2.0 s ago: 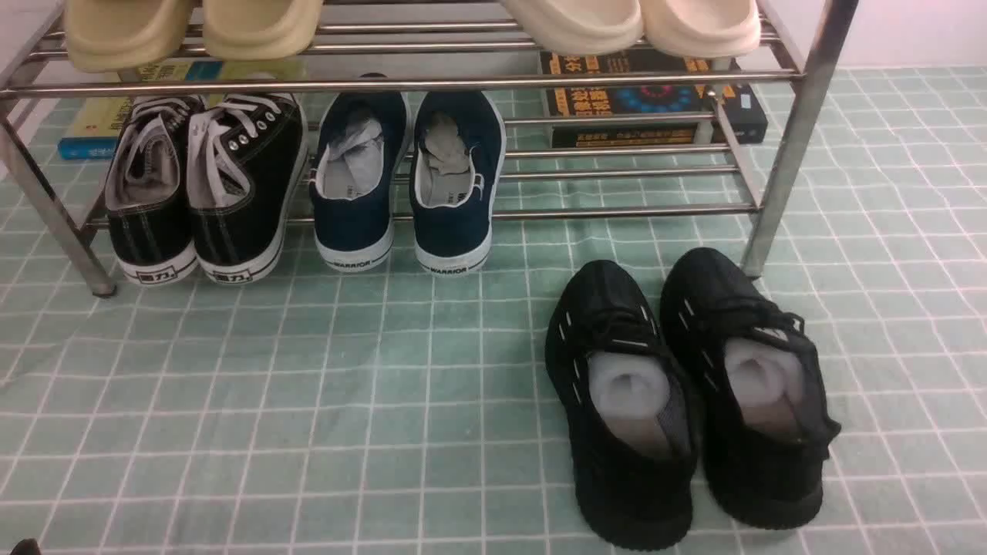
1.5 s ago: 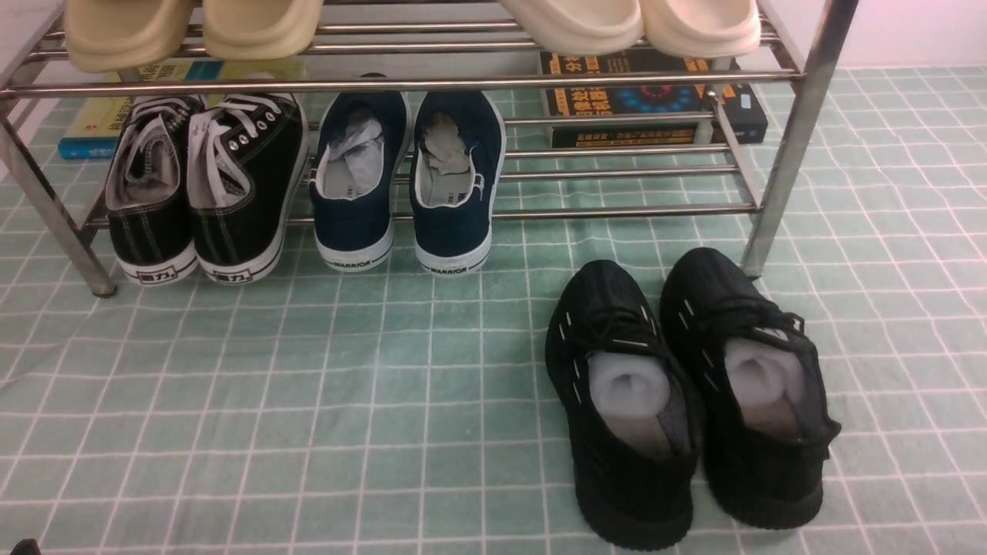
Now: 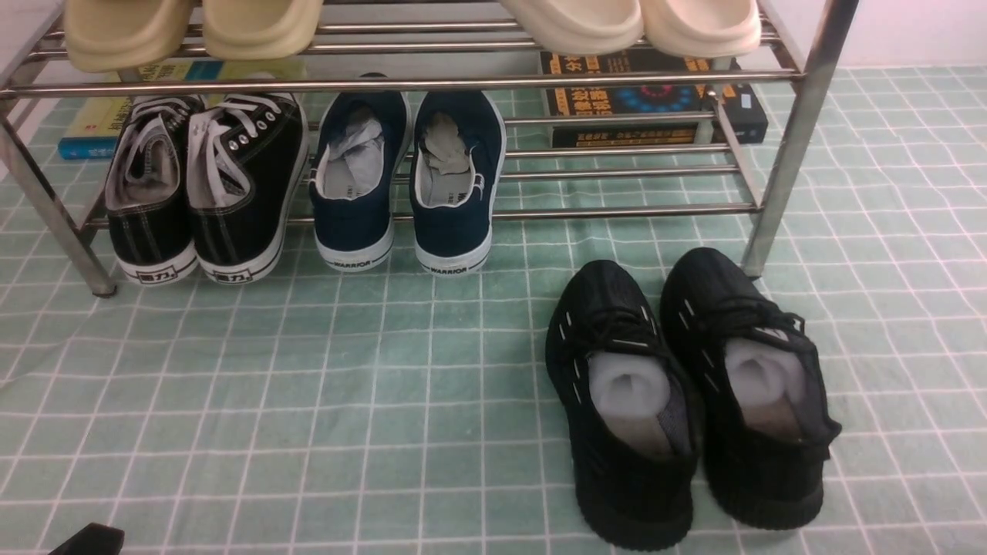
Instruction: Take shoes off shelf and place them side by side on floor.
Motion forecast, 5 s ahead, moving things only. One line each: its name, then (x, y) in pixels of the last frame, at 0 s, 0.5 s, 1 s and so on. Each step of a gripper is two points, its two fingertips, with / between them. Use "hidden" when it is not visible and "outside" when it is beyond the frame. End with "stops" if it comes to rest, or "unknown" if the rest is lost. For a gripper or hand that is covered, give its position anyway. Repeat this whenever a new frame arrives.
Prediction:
navy slip-on shoe: (358, 177) (358, 177) (358, 177) (358, 177) (358, 177) (339, 200) (307, 237) (282, 321) (302, 406) (322, 394) (327, 412)
robot's left gripper: outside/(103, 540) (32, 403)/(32, 403) (159, 459)/(160, 459) (229, 257)/(260, 249) (286, 182)/(329, 170) (315, 206)/(337, 200) (260, 209)/(266, 208) (181, 360)/(188, 358) (241, 428)/(247, 425) (259, 427)/(272, 420) (231, 420)/(275, 400)
robot's right gripper: outside outside outside outside outside outside outside outside outside (979, 502)/outside outside/(919, 535)

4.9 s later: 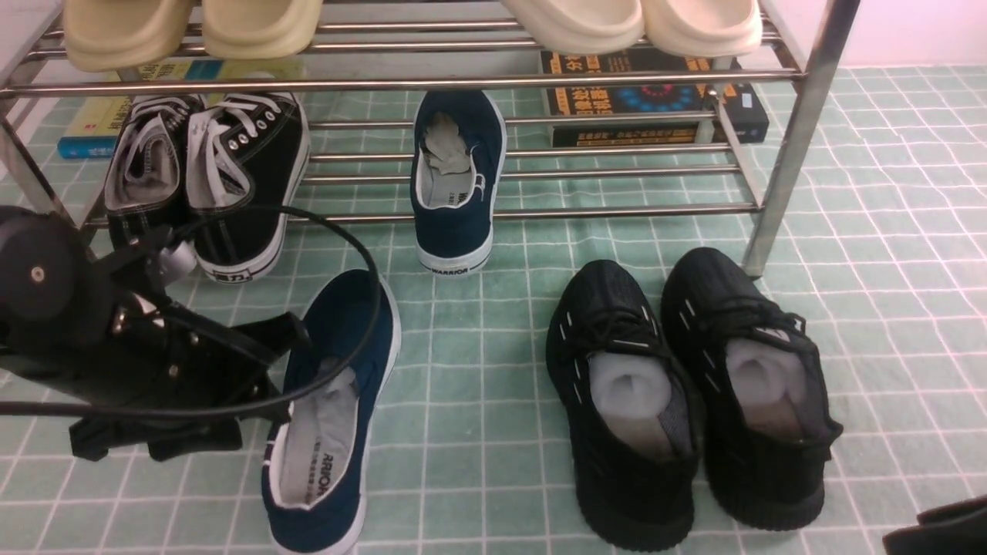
navy slip-on shoe: (456, 179) (456, 179) (456, 179) (454, 182) (451, 210) (485, 288) (496, 351) (471, 393) (458, 415) stops
robot's left gripper: (241, 433)/(284, 411) (155, 356)/(207, 343) (150, 366)/(203, 353) (145, 368)/(198, 356) (111, 360)/(161, 353) (63, 351)/(112, 346) (65, 339)/(65, 339) (58, 347)/(59, 347) (53, 354)/(54, 354) (61, 356)/(62, 356) (60, 357)/(63, 357)
robot's right gripper: (900, 548)/(930, 529) (734, 427)/(768, 410) (487, 227)/(532, 221) (462, 205)/(499, 200) (482, 170)/(487, 169) (468, 267)/(474, 265) (544, 348)/(550, 347) (487, 429)/(498, 429) (453, 404)/(507, 389) (534, 214)/(537, 212) outside

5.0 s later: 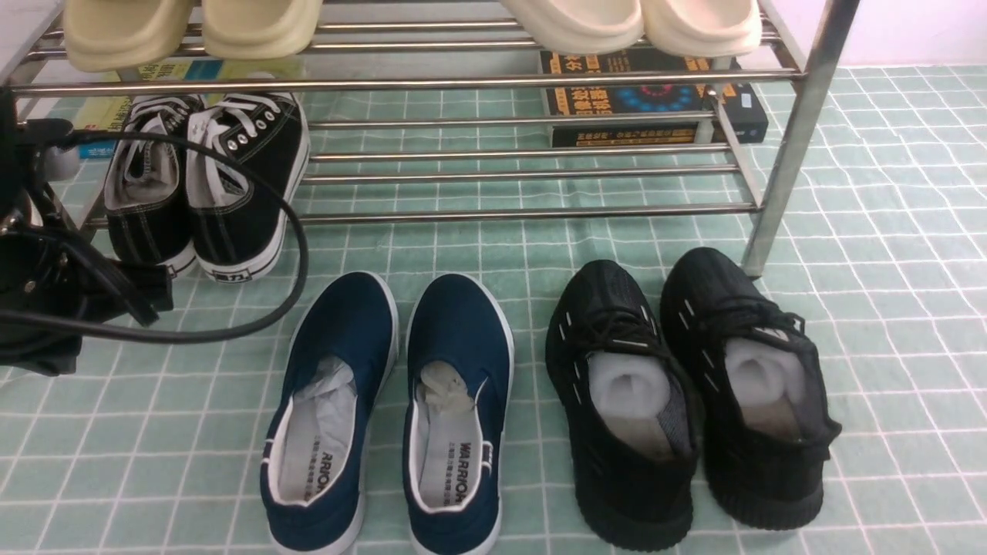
robot's left gripper: (60, 357)/(63, 357) (49, 371)/(55, 370) (50, 368)/(58, 367) (49, 368)/(59, 366) (43, 341)/(55, 340) (38, 335)/(51, 334) outside outside outside (97, 479)/(108, 479) (72, 468)/(86, 468)
robot's right gripper: outside outside (873, 467)/(875, 462) (875, 484)/(877, 478) outside outside outside stops

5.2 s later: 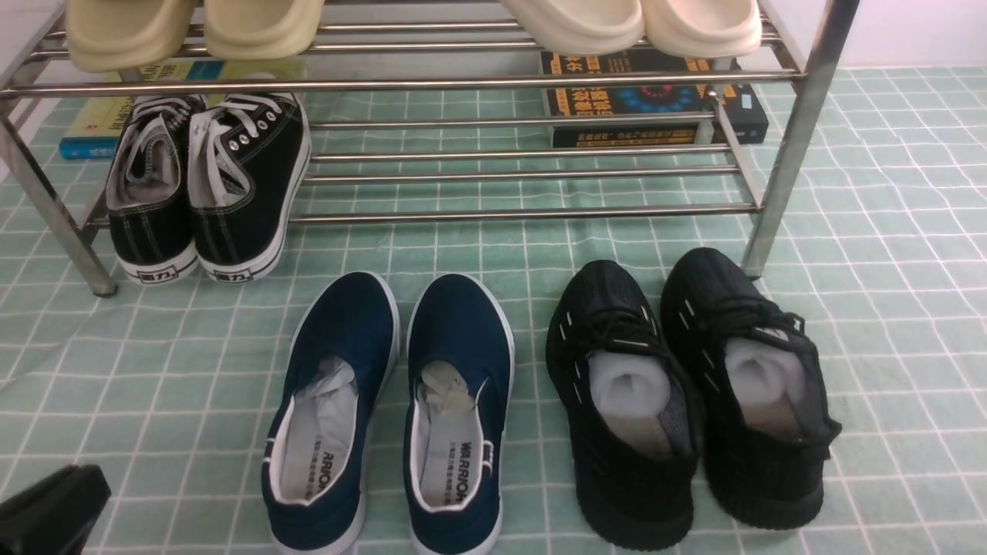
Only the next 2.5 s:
robot's left gripper: (80, 483)/(95, 484) outside stops

